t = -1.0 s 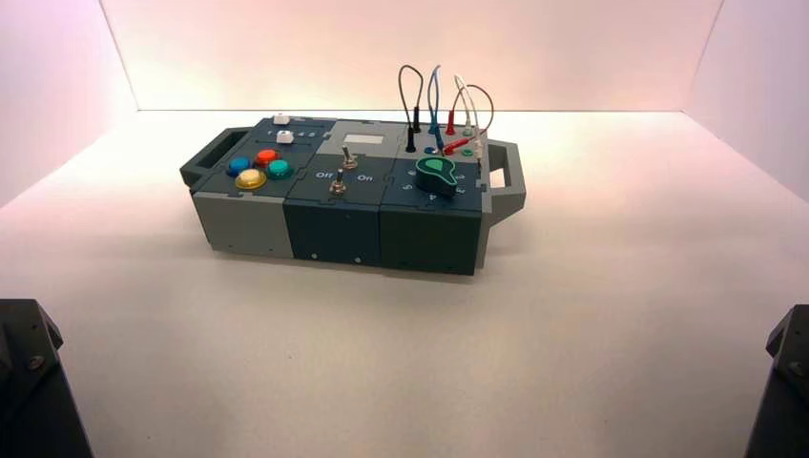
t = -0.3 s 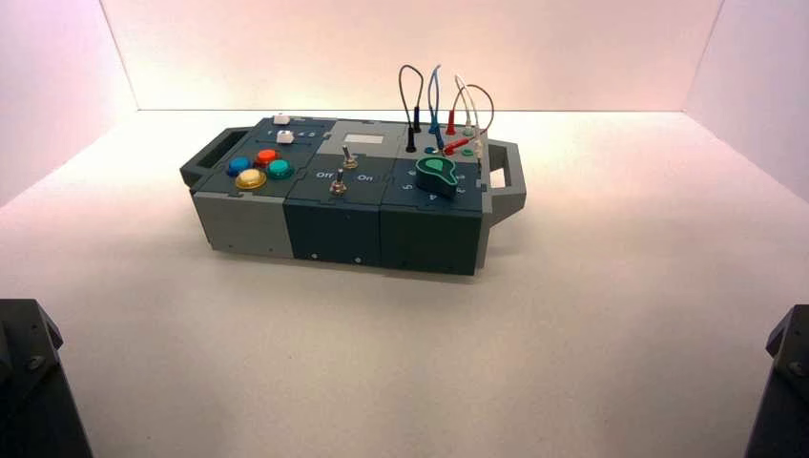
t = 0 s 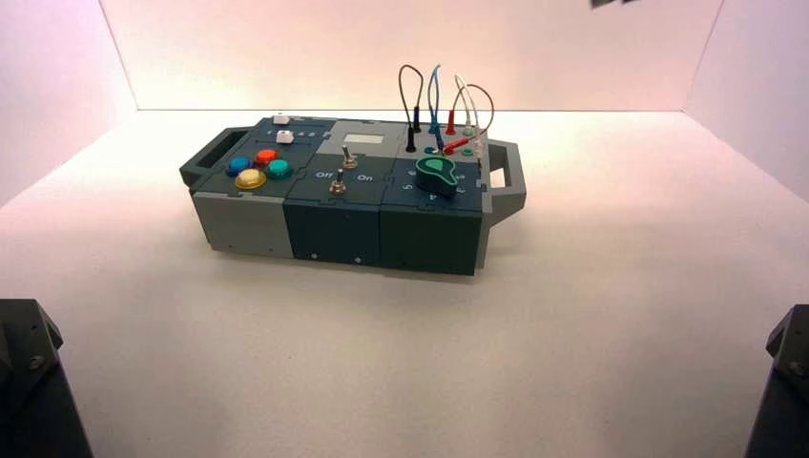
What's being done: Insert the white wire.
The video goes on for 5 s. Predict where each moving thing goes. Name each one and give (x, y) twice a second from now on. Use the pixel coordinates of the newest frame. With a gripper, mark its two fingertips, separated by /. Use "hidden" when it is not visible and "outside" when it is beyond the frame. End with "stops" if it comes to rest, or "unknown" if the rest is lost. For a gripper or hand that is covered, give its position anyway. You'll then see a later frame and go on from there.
robot's left gripper: outside outside (235, 7)/(235, 7) (240, 13)/(240, 13) (240, 12)/(240, 12) (241, 14)/(241, 14) (241, 15)/(241, 15) (252, 20)/(252, 20) stops
robot's right gripper: outside (535, 74)/(594, 60) (487, 113)/(543, 97) (468, 139)/(521, 121) (463, 149)/(500, 136) (473, 145)/(479, 143) (472, 135)/(478, 133) (466, 127)/(473, 125) (463, 138)/(470, 136) stops

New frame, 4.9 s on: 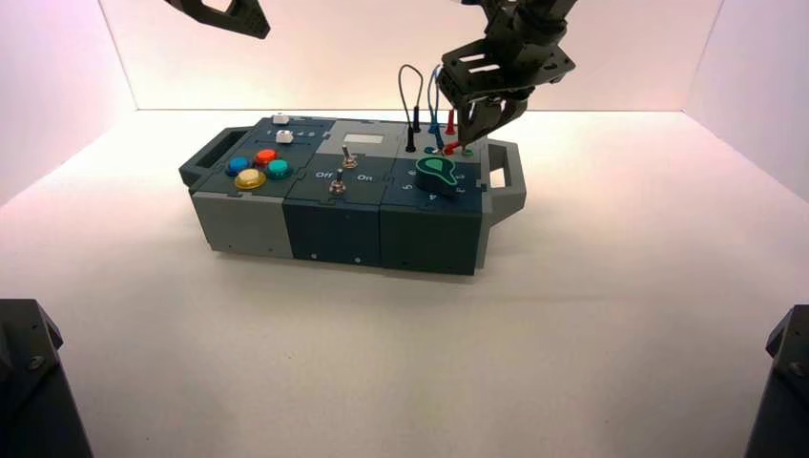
robot's right gripper: (462, 137)/(469, 135) (465, 133)/(472, 131) (468, 131)/(475, 129) (468, 131)/(475, 129) (467, 137)/(473, 135) (467, 146)/(473, 144) (463, 148)/(484, 141) (457, 131)/(495, 120) (472, 124)/(472, 124) (466, 133)/(466, 132) (455, 135)/(488, 125)

